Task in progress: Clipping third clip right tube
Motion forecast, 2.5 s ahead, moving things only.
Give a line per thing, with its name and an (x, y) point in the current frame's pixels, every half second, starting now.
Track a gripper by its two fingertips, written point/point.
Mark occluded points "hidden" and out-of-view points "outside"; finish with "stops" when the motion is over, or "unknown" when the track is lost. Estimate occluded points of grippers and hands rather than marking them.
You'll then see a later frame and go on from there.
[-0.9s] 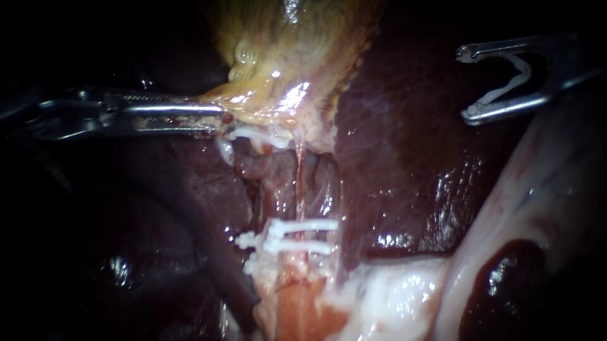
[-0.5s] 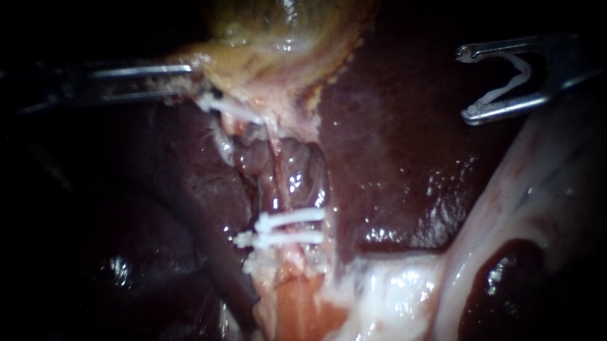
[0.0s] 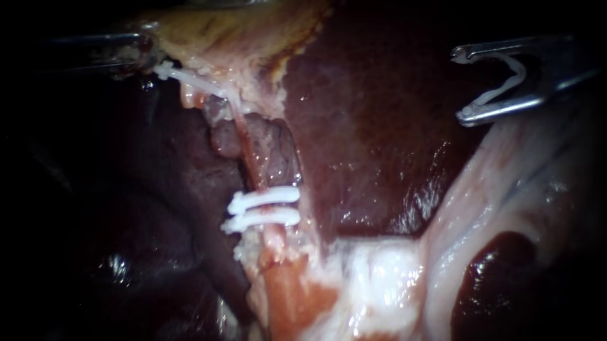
white surgical clip: (495, 82) (420, 125) (348, 157) (290, 160) (249, 162) (238, 149)
yellow-green gallbladder: (242, 36) (249, 40) stops
left gripper: (155, 41)/(155, 62) (163, 47)/(164, 67) (165, 49)/(166, 70) (167, 53)/(168, 73) stops
right gripper: (452, 55)/(459, 119) (378, 100)/(379, 168) (313, 134)/(304, 193) (261, 138)/(248, 190) (214, 139)/(203, 193) (202, 127)/(187, 178)

